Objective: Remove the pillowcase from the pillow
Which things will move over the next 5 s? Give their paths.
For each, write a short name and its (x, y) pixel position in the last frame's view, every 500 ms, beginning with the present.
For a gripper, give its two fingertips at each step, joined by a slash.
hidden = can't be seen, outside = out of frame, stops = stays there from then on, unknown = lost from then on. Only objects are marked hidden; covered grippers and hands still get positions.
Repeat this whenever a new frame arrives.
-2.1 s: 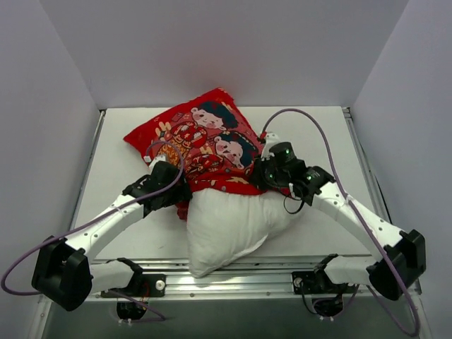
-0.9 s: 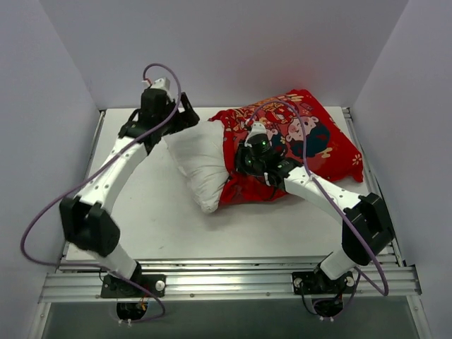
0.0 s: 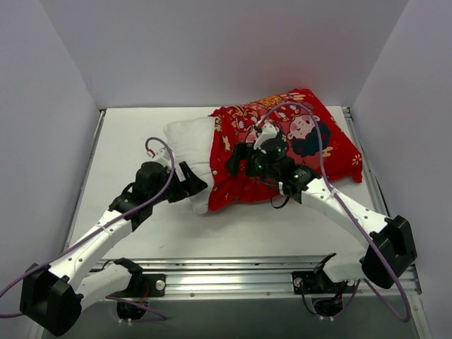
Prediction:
white pillow: (257, 151) (257, 151) (257, 151) (257, 151) (257, 151) (257, 151) (256, 149) (246, 153) (241, 173) (239, 181) (240, 181)
red patterned pillowcase: (282, 147) (279, 148) (279, 148) (279, 148) (280, 148) (282, 148) (290, 141) (285, 139) (274, 149) (271, 153) (274, 153)
robot's left gripper: (190, 191)/(207, 185) (191, 189)/(208, 183) (181, 197)/(198, 190) (193, 197)/(207, 191) (204, 195)/(208, 193) (207, 190)/(207, 190) (205, 182)/(205, 182) (182, 179)/(182, 179) (160, 221)/(176, 213) (156, 181)/(176, 174) (194, 181)/(214, 178)
robot's right gripper: (226, 164)/(249, 162) (237, 173)/(260, 170) (235, 179)/(258, 175) (230, 186)/(253, 180) (225, 194)/(248, 188) (225, 203)/(244, 199) (254, 186)/(257, 186) (302, 164)/(304, 165) (298, 174)/(310, 182) (275, 136)/(298, 142) (224, 145)/(248, 136)

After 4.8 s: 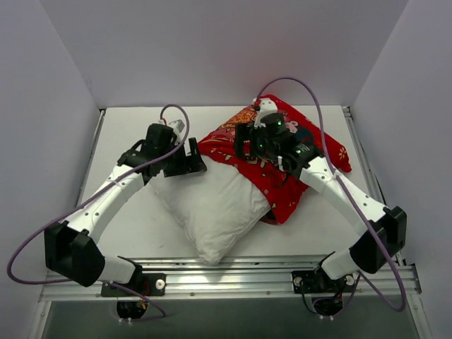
white pillow: (239, 181) (243, 182) (244, 183) (228, 191) (221, 192) (215, 188) (207, 182) (202, 170) stops
red patterned pillowcase: (273, 153) (275, 153) (277, 155) (282, 167) (280, 172) (272, 172) (262, 167) (254, 152) stops
robot's left gripper: (186, 172)/(206, 169) (207, 182)/(211, 181) (203, 178)/(203, 178) (181, 172)/(181, 172) (171, 174)/(171, 174) (171, 169)/(171, 169) (164, 160)/(164, 160) (147, 149)/(170, 144) (180, 192)/(204, 199) (181, 198)/(203, 201) (196, 198)/(196, 198)
robot's right gripper: (235, 146)/(259, 142) (214, 148)/(236, 135) (231, 145)/(233, 144) (270, 123)/(272, 123) (271, 128)/(273, 129) (271, 133)/(295, 136) (260, 157)/(279, 160) (254, 141)/(273, 144) (257, 144)/(283, 146) (255, 163)/(280, 161) (235, 187)/(260, 184)

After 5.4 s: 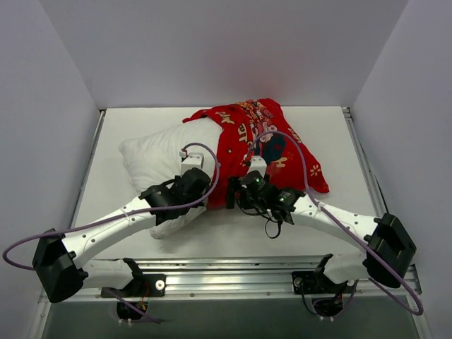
white pillow: (200, 167) (201, 164) (200, 170) (178, 191) (180, 198) (180, 198) (181, 198) (185, 187) (255, 164) (274, 147) (274, 147)
red patterned pillowcase: (258, 152) (263, 146) (260, 143) (244, 173) (247, 180) (247, 181) (248, 182) (260, 163) (326, 159) (338, 162) (338, 162)
robot's left gripper: (197, 194)/(197, 194) (192, 184)/(192, 184) (173, 171)/(173, 171) (151, 195)/(174, 194) (155, 162)/(179, 158) (161, 163)/(182, 155) (178, 163)/(178, 163) (168, 154)/(168, 154) (125, 140)/(125, 140) (176, 168)/(198, 167) (203, 160)/(222, 160)
robot's right gripper: (227, 198)/(250, 196) (250, 183)/(252, 183) (300, 156)/(301, 158) (304, 150)/(320, 160) (237, 135)/(261, 133) (206, 148)/(228, 138) (222, 145)/(225, 144) (264, 125)/(266, 125) (320, 112)/(323, 113) (291, 113)/(314, 120) (289, 118)/(314, 124)

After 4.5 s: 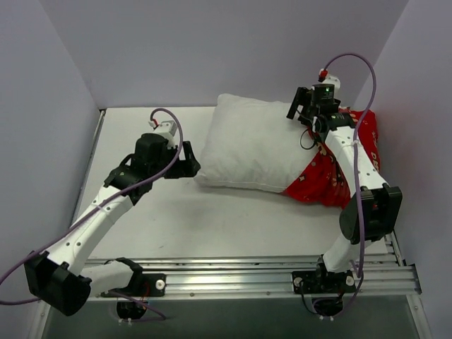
white pillow: (274, 147) (274, 147) (243, 155) (221, 162) (217, 165) (217, 165) (216, 163) (213, 158) (210, 150) (205, 150) (195, 152)
red patterned pillowcase: (338, 162) (338, 162) (313, 146) (293, 147) (286, 146) (285, 142) (284, 142) (284, 138) (285, 132) (285, 131) (293, 129)
robot's left gripper: (177, 167)/(199, 166) (204, 161)/(223, 160) (188, 199)/(208, 198) (187, 182)/(209, 193) (210, 176)/(229, 197) (236, 183)/(247, 203) (234, 189)/(240, 197) (234, 178)/(234, 178) (222, 152)/(222, 152) (219, 153)/(219, 153) (199, 139)/(199, 139)
robot's right gripper: (291, 113)/(315, 120) (289, 118)/(313, 124) (241, 126)/(265, 124) (228, 120)/(255, 118) (280, 115)/(308, 122) (283, 137)/(310, 145) (285, 142)/(311, 150) (292, 152)/(317, 160) (287, 154)/(309, 158) (285, 149)/(288, 149) (320, 120)/(323, 122)

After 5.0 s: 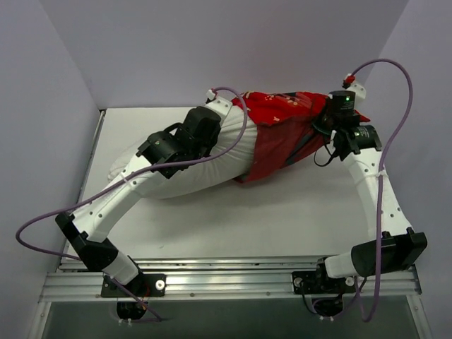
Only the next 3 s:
white pillow: (195, 153) (196, 145) (173, 153) (161, 146) (150, 143) stops
red patterned pillowcase: (290, 129) (339, 127) (330, 133) (315, 130) (302, 140) (303, 145) (304, 146)
robot's left gripper: (201, 140)/(201, 140) (147, 142)/(147, 142) (149, 148)/(149, 148) (143, 122)/(143, 122) (118, 127)/(140, 119) (102, 120)/(128, 110) (78, 124)/(108, 113)
robot's right gripper: (316, 121)/(320, 123) (396, 97)/(399, 100) (384, 82)/(388, 84) (326, 69)/(330, 71) (266, 137)/(284, 142) (308, 78)/(339, 89) (360, 82)/(398, 96)

